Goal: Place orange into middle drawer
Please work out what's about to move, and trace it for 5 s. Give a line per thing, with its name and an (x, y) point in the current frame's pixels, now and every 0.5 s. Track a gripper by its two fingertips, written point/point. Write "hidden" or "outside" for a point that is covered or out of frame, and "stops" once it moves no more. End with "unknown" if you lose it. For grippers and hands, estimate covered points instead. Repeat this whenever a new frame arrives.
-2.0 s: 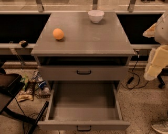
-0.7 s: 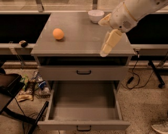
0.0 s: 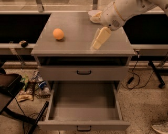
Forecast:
orange: (58, 34) (58, 34) (58, 34) (58, 34) (58, 34) (58, 34) (58, 34) (58, 33) (59, 33) (60, 31) (62, 26)
robot gripper: (92, 49)/(91, 19) (86, 48)/(87, 17) (73, 41)/(79, 11) (66, 41)/(75, 16) (60, 41)/(71, 21) (57, 40)/(67, 23) (53, 40)/(64, 25) (53, 39)/(59, 29) (54, 38)/(59, 29) (55, 36)/(59, 28) (58, 32)/(62, 23)

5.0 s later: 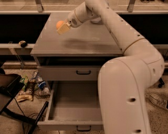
orange: (62, 26) (73, 22) (83, 34) (88, 49) (85, 59) (81, 68) (78, 83) (78, 95) (78, 98) (81, 97) (84, 97)
robot gripper: (58, 32)/(62, 23) (69, 29)/(73, 18) (78, 42)/(83, 31) (82, 57)/(88, 46) (79, 66)/(85, 55) (76, 74)/(82, 65) (73, 90)/(78, 80) (73, 100)/(78, 91) (74, 103)/(78, 95) (76, 103)/(81, 94) (80, 102)/(85, 93)

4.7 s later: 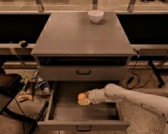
orange: (82, 97) (85, 97) (86, 98) (86, 100) (86, 101) (86, 101) (86, 101) (88, 102) (89, 102) (89, 102) (86, 102)
robot gripper: (78, 102)/(83, 94) (81, 102)/(85, 93) (83, 103)/(86, 95) (83, 105)/(86, 97) (83, 105)/(86, 97) (83, 106)/(87, 97) (82, 108)/(86, 97) (81, 112)/(87, 96) (82, 114)/(90, 95) (83, 117)/(93, 95) (83, 123)/(95, 96)

